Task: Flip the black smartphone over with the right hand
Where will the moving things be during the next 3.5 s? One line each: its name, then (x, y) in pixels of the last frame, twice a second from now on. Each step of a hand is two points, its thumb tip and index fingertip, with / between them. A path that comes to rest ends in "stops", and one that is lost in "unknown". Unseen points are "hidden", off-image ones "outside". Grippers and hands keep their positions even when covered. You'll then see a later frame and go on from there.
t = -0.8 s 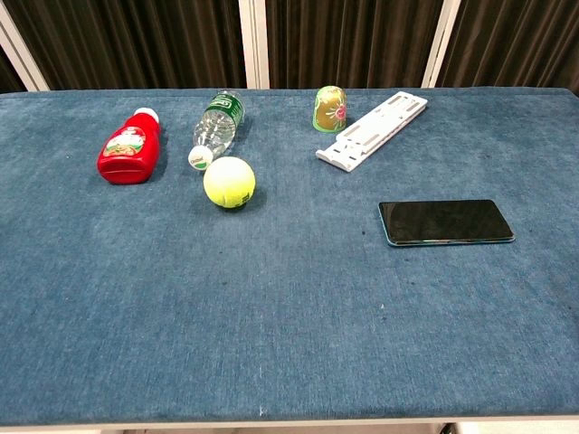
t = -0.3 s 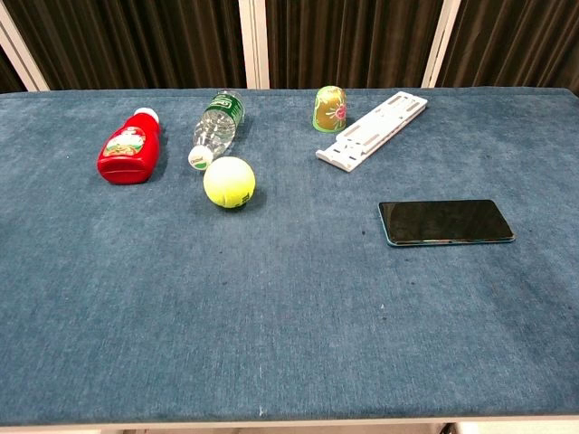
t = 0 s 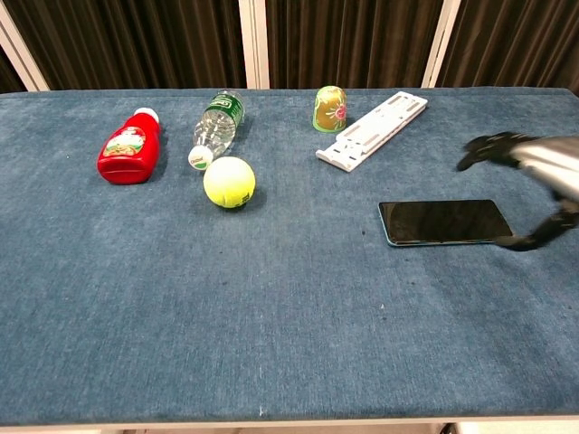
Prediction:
black smartphone with teal back: (446, 222) (446, 222) (444, 221) (441, 212) (450, 203) (453, 192) (442, 179) (437, 180)
right robot hand: (496, 241)/(459, 168) (472, 249)/(442, 188) (458, 247)/(432, 197) (458, 231)/(427, 201) (477, 209)/(441, 194) (482, 184)/(443, 179) (465, 166)/(424, 156) (487, 137)/(445, 111)

